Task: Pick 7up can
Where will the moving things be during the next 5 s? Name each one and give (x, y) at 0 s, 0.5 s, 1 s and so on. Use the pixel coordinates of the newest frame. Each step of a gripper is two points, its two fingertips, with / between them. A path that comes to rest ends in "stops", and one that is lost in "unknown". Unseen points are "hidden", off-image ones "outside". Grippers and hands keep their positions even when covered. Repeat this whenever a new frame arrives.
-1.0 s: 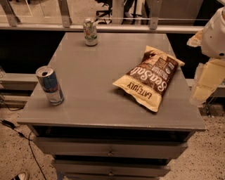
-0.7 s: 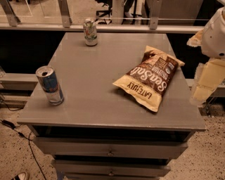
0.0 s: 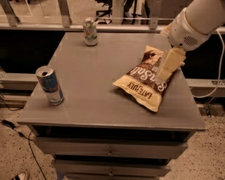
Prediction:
robot gripper: (159, 81)/(162, 33) (139, 71)/(146, 28) (135, 69)/(144, 28) (126, 62)/(141, 26) (115, 49)/(134, 22) (101, 41)/(120, 20) (87, 40)/(108, 20) (84, 40)/(103, 21) (84, 38)/(102, 22) (83, 33)/(91, 25) (83, 30)/(87, 25)

